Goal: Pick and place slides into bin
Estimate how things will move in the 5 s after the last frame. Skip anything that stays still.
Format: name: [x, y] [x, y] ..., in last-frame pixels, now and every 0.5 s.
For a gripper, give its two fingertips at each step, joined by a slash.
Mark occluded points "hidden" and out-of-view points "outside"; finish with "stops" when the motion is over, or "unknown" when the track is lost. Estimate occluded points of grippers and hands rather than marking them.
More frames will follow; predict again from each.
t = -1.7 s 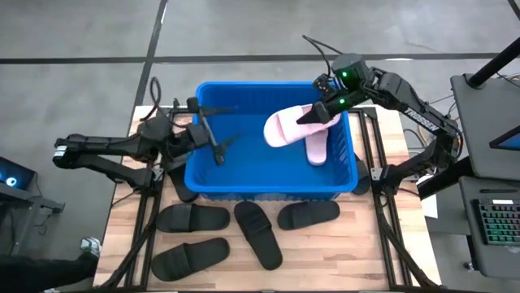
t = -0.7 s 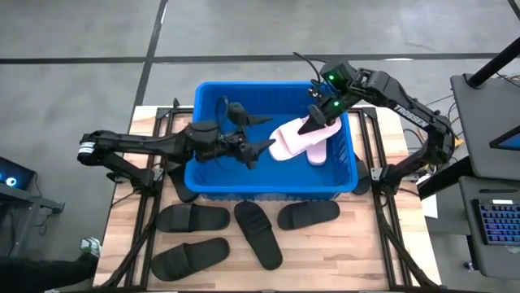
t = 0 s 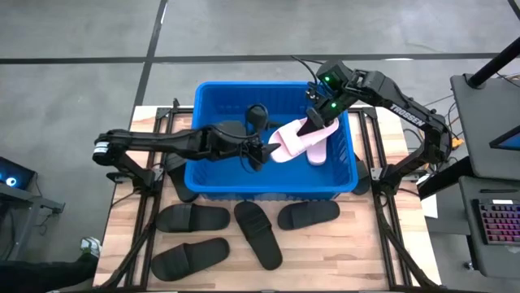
pink slide: [303, 138] [304, 140] [305, 141] [304, 140] [304, 137] [300, 135] [296, 133] [292, 135] stops
robot's left gripper: [282, 123]/[281, 142] [285, 119]/[283, 137] [289, 120]/[288, 135] [289, 126]/[289, 131] [289, 128]/[289, 128] [282, 125]/[282, 125] [279, 125]/[279, 125] [273, 128]/[273, 128] [273, 127]/[273, 127] [271, 123]/[271, 123] [273, 121]/[273, 121]
robot's right gripper: [298, 135]/[298, 135] [299, 136]/[299, 136] [298, 138]/[298, 138] [297, 136]/[297, 136] [296, 134]/[296, 134] [297, 132]/[297, 132] [299, 112]/[300, 111] [326, 67]/[326, 65] [361, 70]/[361, 67] [354, 79]/[354, 75] [342, 88]/[342, 73]

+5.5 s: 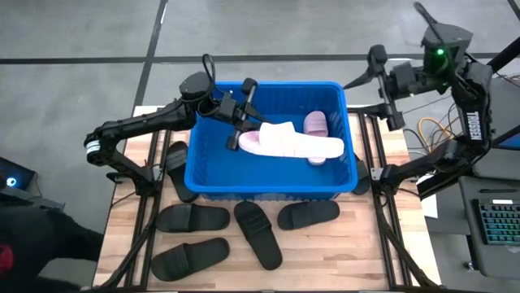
pink slide: [289, 142] [287, 146] [290, 151] [292, 151] [292, 151] [292, 151] [293, 150] [295, 148] [295, 146] [296, 143] [299, 139]
robot's left gripper: [271, 123]/[271, 123] [269, 126]/[269, 126] [275, 130]/[275, 130] [276, 130]/[276, 130] [276, 130]/[276, 130] [276, 131]/[276, 131] [277, 131]/[277, 131] [277, 131]/[277, 131] [277, 130]/[277, 130] [281, 119]/[279, 124] [283, 103]/[278, 123]
robot's right gripper: [348, 111]/[342, 91] [343, 121]/[335, 102] [330, 123]/[322, 106] [323, 130]/[314, 114] [308, 131]/[299, 116] [300, 138]/[289, 124] [293, 137]/[284, 123] [291, 135]/[286, 127] [288, 131]/[288, 131] [289, 126]/[289, 126] [293, 121]/[293, 121]

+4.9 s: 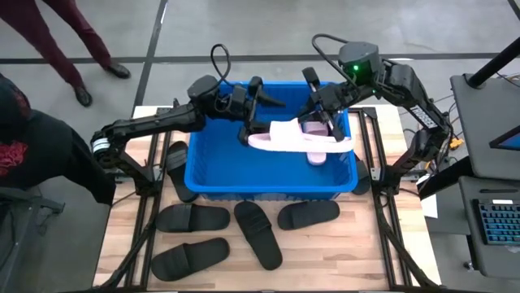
pink slide: [299, 139] [301, 138] [303, 141] [304, 139] [305, 129] [303, 115] [307, 105] [311, 104] [314, 113] [316, 122] [319, 128]
robot's left gripper: [283, 104]/[279, 123] [282, 100]/[279, 119] [282, 102]/[277, 121] [273, 88]/[270, 107] [256, 75]/[254, 97] [247, 76]/[244, 96] [249, 80]/[246, 99] [250, 82]/[246, 100] [248, 80]/[245, 98] stops
robot's right gripper: [292, 121]/[292, 121] [294, 120]/[294, 120] [295, 122]/[295, 122] [300, 125]/[300, 125] [300, 112]/[300, 112] [303, 94]/[303, 94] [308, 84]/[308, 84] [316, 89]/[316, 89] [318, 106]/[318, 106] [315, 112]/[315, 112] [317, 116]/[317, 116]

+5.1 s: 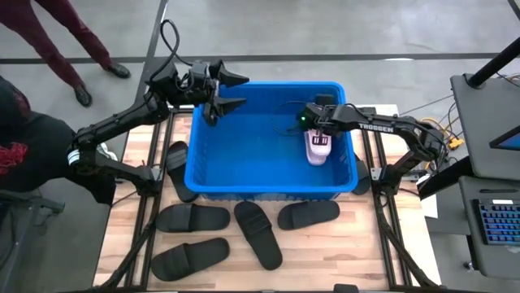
robot's left gripper: [247, 79]/[245, 97] [248, 81]/[245, 99] [248, 81]/[245, 99] [248, 81]/[245, 99] [248, 81]/[245, 99] [248, 81]/[245, 99] [247, 84]/[245, 101] [235, 93]/[233, 110] [229, 96]/[227, 113] [227, 96]/[224, 113] [229, 100]/[225, 114]
robot's right gripper: [318, 117]/[318, 117] [318, 121]/[318, 121] [318, 121]/[318, 119] [318, 127]/[319, 120] [321, 131]/[322, 123] [324, 129]/[326, 120] [301, 118]/[305, 111] [301, 99]/[304, 93] [309, 116]/[312, 109] [306, 136]/[307, 127] [331, 123]/[334, 117]

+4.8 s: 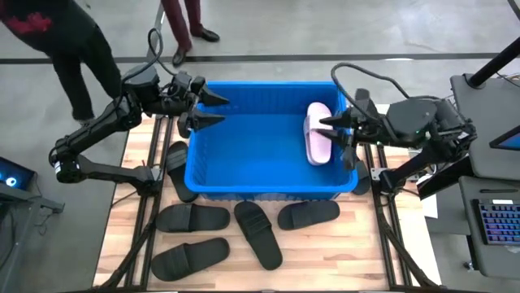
robot's left gripper: [228, 101]/[224, 115] [236, 96]/[235, 108] [256, 104]/[257, 114] stops
robot's right gripper: [317, 130]/[319, 123] [349, 115]/[352, 112] [359, 134]/[360, 131] [369, 140]/[371, 139] [370, 144]/[372, 144] [379, 139]/[380, 138] [374, 166]/[375, 163] [368, 171]/[368, 159] [364, 173]/[363, 163] [360, 173]/[358, 164] [359, 157]/[359, 151]

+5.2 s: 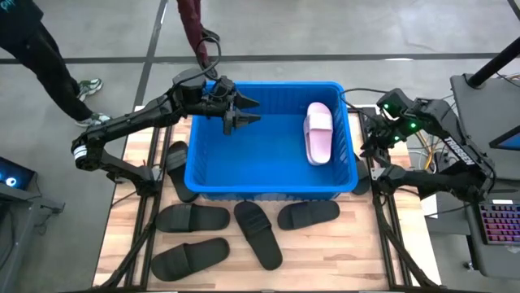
black slide: [357, 172] [357, 172] [357, 172] [357, 172] [357, 172] [357, 172] [355, 173] [356, 175] [355, 172] [354, 159] [357, 148]
robot's right gripper: [360, 156]/[360, 150] [364, 154]/[370, 151] [364, 150]/[370, 149] [365, 155]/[372, 154] [360, 157]/[367, 156] [356, 158]/[363, 158] [359, 169]/[365, 170] [361, 169]/[363, 169] [363, 168]/[363, 168] [362, 156]/[362, 156] [367, 145]/[367, 145]

